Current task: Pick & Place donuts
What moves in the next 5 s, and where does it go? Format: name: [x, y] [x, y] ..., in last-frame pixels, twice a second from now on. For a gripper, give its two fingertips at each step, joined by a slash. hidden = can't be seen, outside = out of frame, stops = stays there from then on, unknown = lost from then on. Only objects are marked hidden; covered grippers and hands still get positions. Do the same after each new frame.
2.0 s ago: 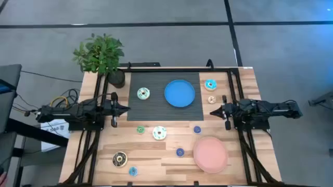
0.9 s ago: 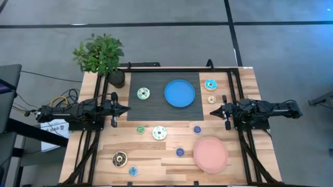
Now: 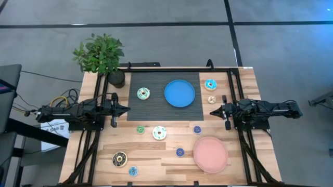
large chocolate donut: [120, 159] [120, 159] [120, 159] [120, 159] [120, 159] [120, 159] [120, 159] [120, 159] [120, 159] [120, 159] [127, 153]
robot's left gripper: [131, 109]/[131, 109] [130, 111]/[130, 111] [131, 111]/[131, 111] [130, 103]/[130, 103] [131, 129]/[131, 129] [113, 138]/[115, 140] [114, 143]/[119, 154] [115, 147]/[119, 158] [115, 146]/[119, 157] [114, 150]/[117, 156] [119, 151]/[122, 156]

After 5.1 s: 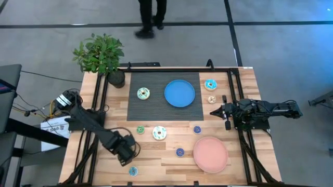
large chocolate donut: [129, 151] [161, 118] [175, 98] [177, 91] [178, 85] stops
robot's left gripper: [122, 149]/[124, 154] [159, 115]/[161, 120] [181, 83]/[183, 88] [176, 82]/[179, 85] [176, 81]/[178, 85] [173, 81]/[176, 86] [173, 74]/[176, 79] [185, 84]/[186, 85] [193, 104]/[193, 104] [183, 106]/[183, 106] [176, 112]/[176, 112]

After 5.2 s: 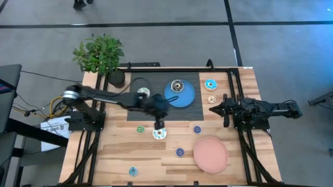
robot's left gripper: [168, 115]/[168, 115] [146, 113]/[146, 113] [136, 109]/[136, 109] [136, 108]/[136, 108] stops
robot's right gripper: [209, 109]/[209, 109] [202, 98]/[202, 98] [218, 93]/[218, 93] [213, 99]/[220, 97] [208, 100]/[218, 98] [208, 101]/[216, 99] [208, 101]/[214, 100] [211, 106]/[217, 105] [209, 140]/[216, 140] [217, 154]/[224, 153] [216, 155]/[225, 154]

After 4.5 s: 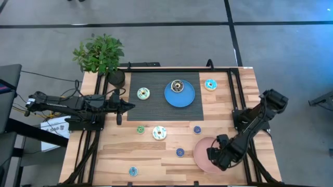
robot's left gripper: [135, 105]/[135, 105] [135, 105]/[135, 105] [135, 105]/[135, 105] [136, 105]/[137, 108] [144, 102]/[147, 109] [148, 99]/[155, 104] [148, 92]/[154, 97] [144, 92]/[150, 97] stops
robot's right gripper: [217, 154]/[224, 153] [216, 155]/[225, 154] [217, 154]/[226, 151] [213, 144]/[216, 142] [209, 123]/[209, 123] [211, 108]/[211, 108] [212, 106]/[212, 106] [213, 104]/[213, 104] stops

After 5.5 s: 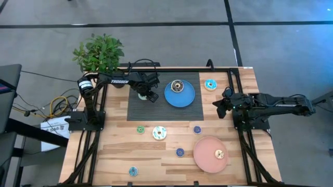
large mint green striped donut: [144, 94] [153, 91] [174, 88] [186, 88] [188, 90] [189, 90] stops
robot's left gripper: [146, 95]/[150, 97] [152, 91]/[155, 94] [180, 86]/[182, 89] [187, 91]/[189, 94] [189, 90]/[191, 94] [189, 89]/[191, 93] [189, 89]/[191, 93] [188, 89]/[190, 94] [180, 96]/[181, 99] [172, 112]/[172, 112] [146, 116]/[146, 116]
robot's right gripper: [213, 103]/[213, 103] [213, 103]/[213, 103] [213, 103]/[213, 103] [213, 103]/[213, 103] [213, 103]/[213, 103] [213, 103]/[213, 103] [213, 103]/[213, 103] [213, 103]/[213, 103] [213, 103]/[213, 103] [213, 103]/[213, 103] [201, 104]/[201, 104]

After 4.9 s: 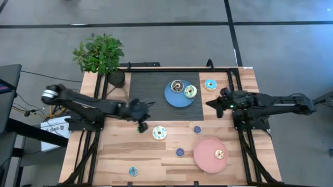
robot's left gripper: [151, 116]/[151, 116] [134, 119]/[134, 119] [130, 119]/[130, 119] [131, 119]/[131, 119] [131, 119]/[131, 119] [132, 119]/[132, 119] [131, 119]/[131, 119] [131, 119]/[131, 119] [132, 119]/[132, 119] [132, 119]/[132, 119] [132, 113]/[132, 118]
robot's right gripper: [205, 103]/[205, 103] [190, 115]/[190, 115] [192, 127]/[198, 124] [193, 131]/[202, 127] [195, 133]/[203, 129] [195, 133]/[200, 131] [201, 148]/[206, 147] [206, 164]/[211, 164] [208, 165]/[215, 165] stops

